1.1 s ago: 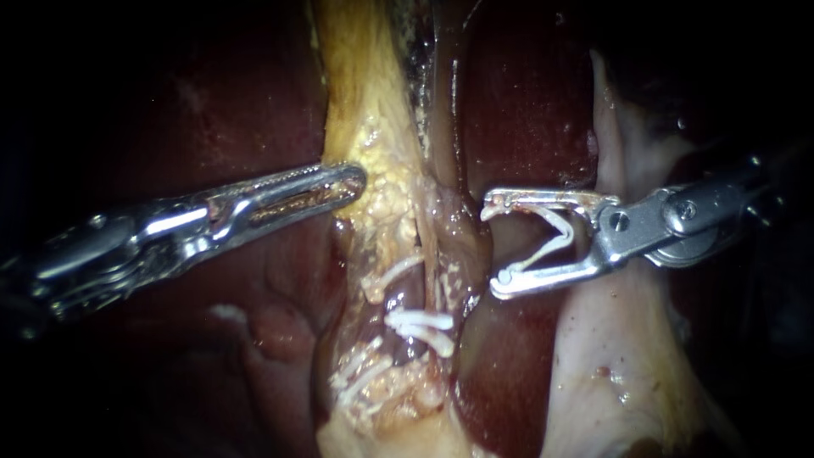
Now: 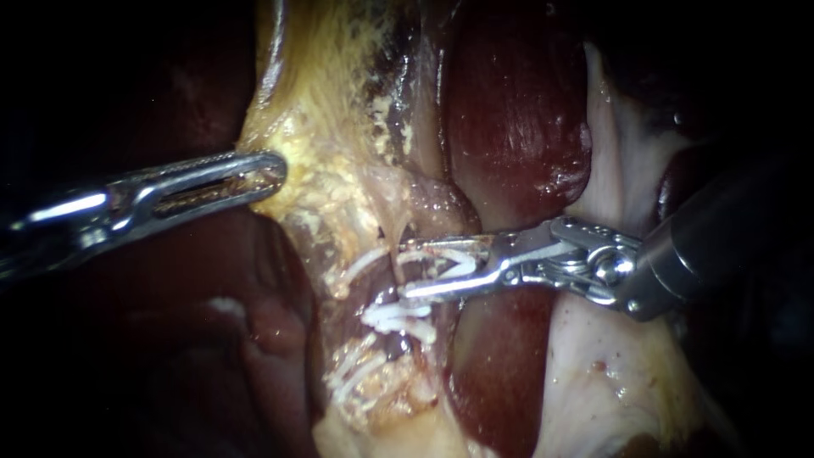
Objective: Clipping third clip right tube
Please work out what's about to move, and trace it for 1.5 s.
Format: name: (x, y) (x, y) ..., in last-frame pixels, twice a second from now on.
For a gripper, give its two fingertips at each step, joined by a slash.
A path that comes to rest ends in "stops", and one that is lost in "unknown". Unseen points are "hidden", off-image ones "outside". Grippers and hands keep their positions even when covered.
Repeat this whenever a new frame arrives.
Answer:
white surgical clip: (440, 266) (422, 281) (392, 305) (379, 272)
right gripper (clip applier): (399, 247)/(403, 293) (387, 264)/(385, 307) (346, 293)/(356, 331) (332, 261)/(340, 285)

